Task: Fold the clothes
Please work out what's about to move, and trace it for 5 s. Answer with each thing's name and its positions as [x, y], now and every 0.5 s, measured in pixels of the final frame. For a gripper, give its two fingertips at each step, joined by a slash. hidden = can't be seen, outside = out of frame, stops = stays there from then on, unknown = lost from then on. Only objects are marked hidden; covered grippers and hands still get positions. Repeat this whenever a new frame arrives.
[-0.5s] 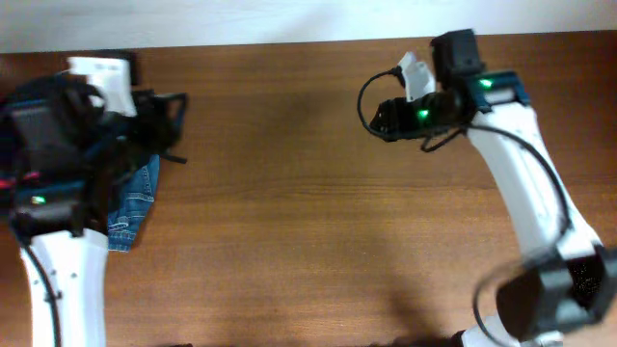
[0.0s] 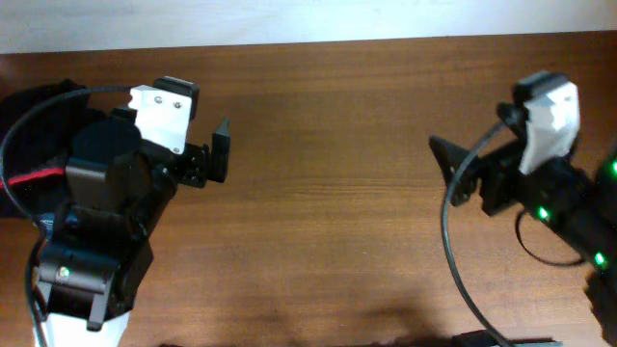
robot's left gripper: [154, 104]/[225, 120] [163, 104]/[229, 120] [168, 121]/[231, 137] [168, 122]/[231, 137] [168, 122]/[231, 137] [168, 122]/[231, 137] [168, 122]/[231, 137] [168, 122]/[231, 137] [168, 122]/[231, 137] [107, 183]/[178, 185] [116, 239]/[179, 232]
robot's right gripper: [433, 138]/[496, 107] [443, 142]/[510, 111] [442, 150]/[507, 119] [525, 219]/outside [488, 229]/[561, 223] [443, 225]/[500, 218] [427, 230]/[478, 220] stops

